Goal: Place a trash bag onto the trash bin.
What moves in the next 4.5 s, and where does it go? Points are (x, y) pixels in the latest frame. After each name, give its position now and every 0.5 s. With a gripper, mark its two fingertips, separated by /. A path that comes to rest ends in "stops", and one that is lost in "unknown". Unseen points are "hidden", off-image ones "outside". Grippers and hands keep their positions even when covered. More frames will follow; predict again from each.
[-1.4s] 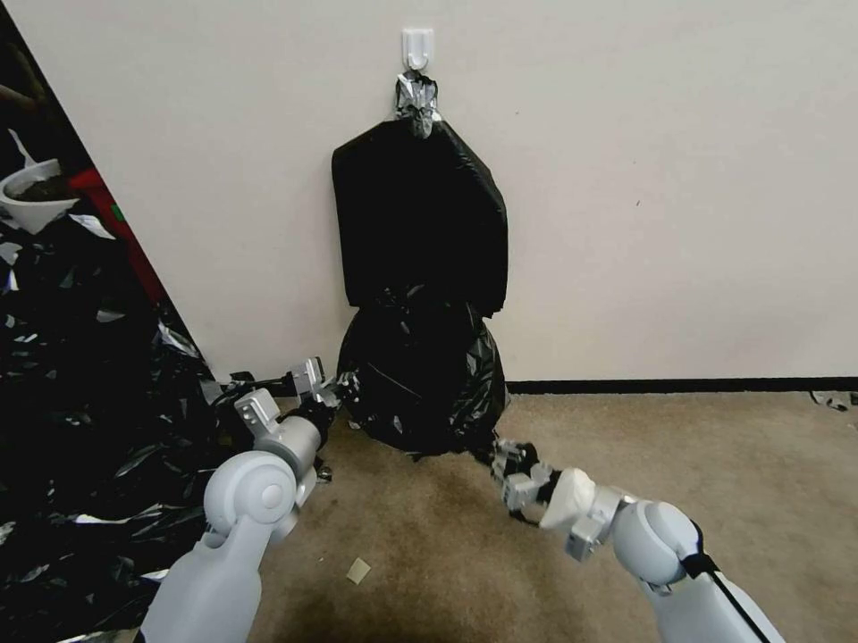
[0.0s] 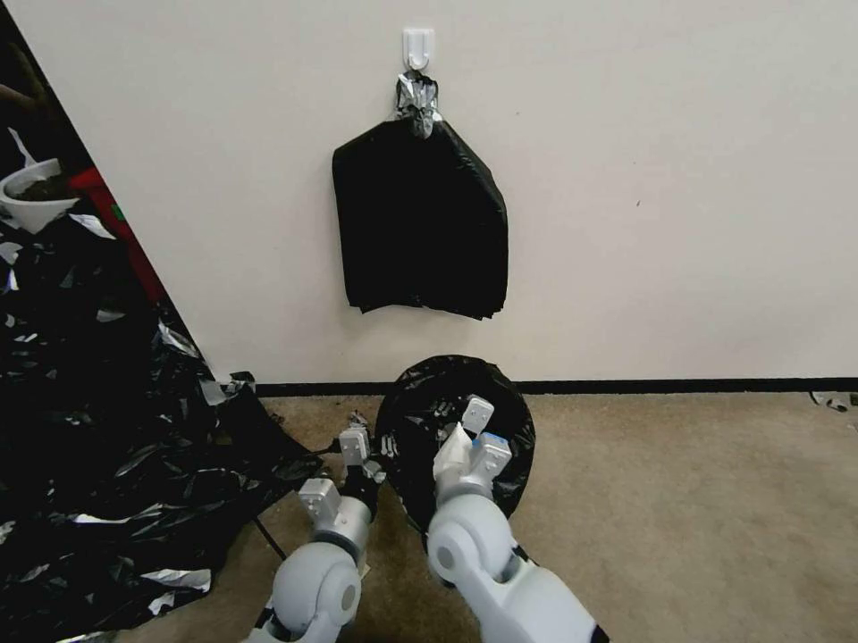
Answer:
black trash bag: (456, 443) (462, 445) (471, 446) (478, 451) (476, 458) (450, 471) (438, 470) stops
small round trash bin: (453, 451) (460, 450) (469, 452) (475, 459) (474, 466) (449, 477) (438, 473) stops
robot's left gripper: (395, 416)/(396, 416) (400, 415)/(401, 415) (409, 415)/(410, 415) (416, 419)/(417, 419) (415, 419)/(416, 419) (393, 436)/(393, 436) (371, 462)/(380, 457) (330, 432)/(372, 422) (301, 364)/(359, 360) (239, 307)/(304, 312)
robot's right gripper: (449, 390)/(448, 390) (484, 412)/(483, 412) (505, 411)/(505, 411) (452, 412)/(452, 412) (478, 435)/(478, 435) (442, 421)/(423, 424) (497, 387)/(442, 393) (569, 360)/(505, 356) (622, 356)/(551, 350) (654, 341)/(574, 342)

